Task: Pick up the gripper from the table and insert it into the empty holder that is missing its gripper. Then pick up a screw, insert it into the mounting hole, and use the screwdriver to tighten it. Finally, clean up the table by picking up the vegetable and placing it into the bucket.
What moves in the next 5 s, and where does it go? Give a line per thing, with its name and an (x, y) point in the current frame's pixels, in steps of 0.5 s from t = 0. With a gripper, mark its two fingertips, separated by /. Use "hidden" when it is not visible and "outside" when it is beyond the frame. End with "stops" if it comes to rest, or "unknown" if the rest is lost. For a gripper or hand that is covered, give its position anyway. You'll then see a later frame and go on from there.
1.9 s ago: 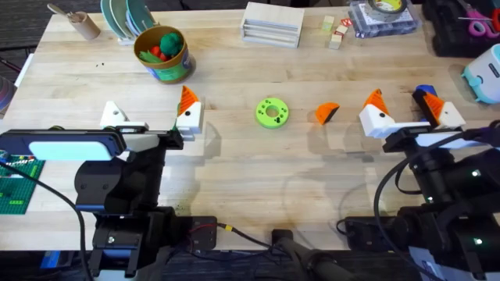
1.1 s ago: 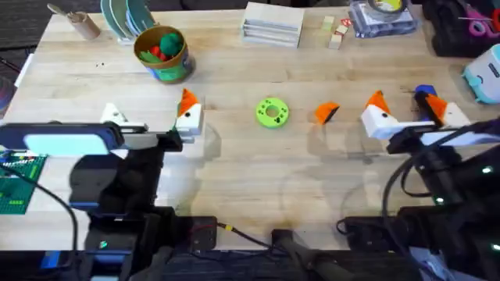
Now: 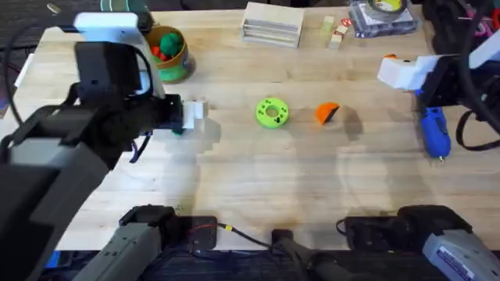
left gripper: (141, 101)/(200, 100) (126, 96)/(187, 95) (104, 79)/(174, 77) (73, 47)/(159, 40) (72, 54)/(164, 46) (68, 57)/(172, 51) (76, 64)/(181, 56) (98, 77)/(188, 64) (121, 83)/(201, 77) (132, 91)/(207, 87) (144, 99)/(213, 97)

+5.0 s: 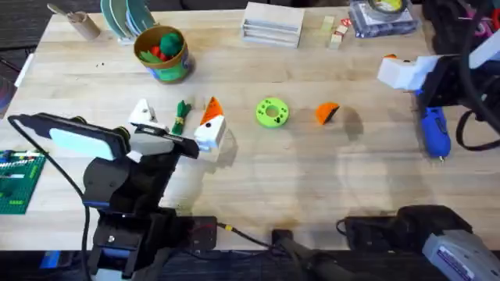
orange gripper fingertip: (327, 113) (327, 113) (327, 113) (327, 113) (327, 113) (327, 113) (327, 113) (327, 113) (328, 106) (324, 85) (272, 87)
left gripper: (144, 99)/(213, 97) (144, 99)/(213, 96) (190, 100)/(252, 130) (199, 104)/(257, 140) (202, 105)/(259, 144) stops
right gripper: (385, 56)/(416, 61) (385, 56)/(416, 61) (385, 56)/(416, 61) (385, 56)/(416, 61) (377, 69)/(406, 67) (323, 112)/(352, 98) (319, 114)/(344, 103) (323, 114)/(336, 107) (326, 106)/(334, 101) (320, 83)/(327, 83) (274, 80)/(281, 85)

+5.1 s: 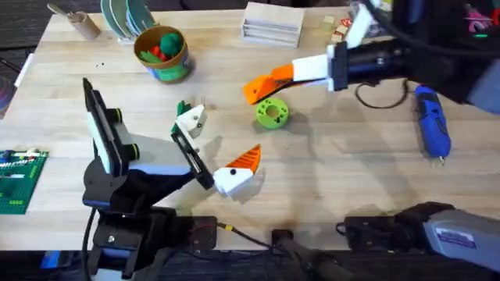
orange gripper fingertip: (260, 89) (229, 119) (218, 122) (216, 119) (218, 112) (209, 111) (203, 116) (204, 117) (213, 121) stops
left gripper: (202, 105)/(259, 144) (202, 105)/(259, 144) (202, 105)/(259, 144) (202, 105)/(259, 142) (202, 105)/(259, 144) (196, 102)/(255, 136) (196, 102)/(255, 137) (203, 104)/(255, 137) (235, 113)/(261, 147) stops
right gripper: (262, 80)/(270, 87) (234, 107)/(241, 116) (222, 108)/(230, 118) (220, 105)/(230, 116) (221, 98)/(230, 108) (211, 99)/(221, 109) (202, 105)/(212, 115) (200, 105)/(212, 115) (209, 100)/(226, 109) (230, 86)/(250, 90) (252, 71)/(274, 71)

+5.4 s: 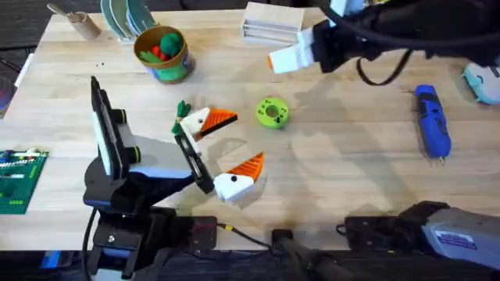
right gripper: (269, 59)/(293, 56) (276, 80)/(299, 71) (283, 101)/(306, 86) (277, 118)/(299, 99) (268, 127)/(289, 107) (279, 137)/(299, 116) (303, 136)/(322, 116) (302, 125)/(324, 111) (267, 122)/(291, 112) (262, 128)/(284, 116) (260, 127)/(281, 116)

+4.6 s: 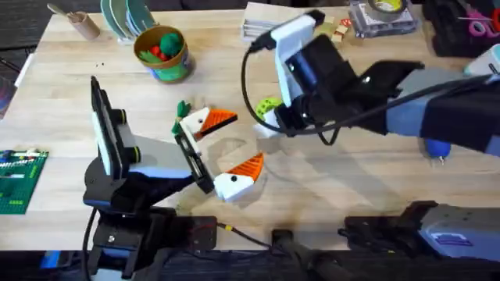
right gripper: (261, 129)/(283, 117) (262, 126)/(280, 117) (269, 122)/(274, 119) (270, 121)/(274, 119) (267, 122)/(272, 119) (262, 123)/(270, 119) (261, 123)/(269, 119) (264, 122)/(268, 119) (259, 105)/(262, 103) (250, 77)/(253, 75) (227, 80)/(231, 78)

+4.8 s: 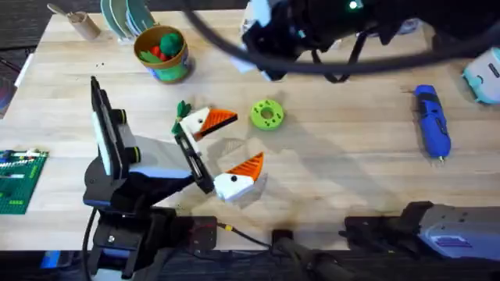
orange gripper fingertip: (215, 122) (215, 122) (215, 122) (215, 122) hidden (215, 122) (226, 135) (235, 145) (236, 147) stops
small black screw: hidden hidden hidden hidden hidden (201, 121) (209, 135) (217, 147) (217, 148) stops
left gripper: (237, 116)/(262, 151) (237, 116)/(262, 151) (237, 116)/(262, 151) (237, 116)/(263, 152) (237, 116)/(262, 151) (237, 116)/(262, 151) (247, 131)/(259, 147) (256, 142)/(256, 144) (256, 144)/(257, 145) stops
right gripper: (244, 61)/(248, 59) (202, 109)/(206, 107) (197, 119)/(201, 116) (199, 122)/(203, 119) (192, 130)/(214, 114) (216, 72)/(237, 56) outside outside outside outside (422, 103)/(468, 103)

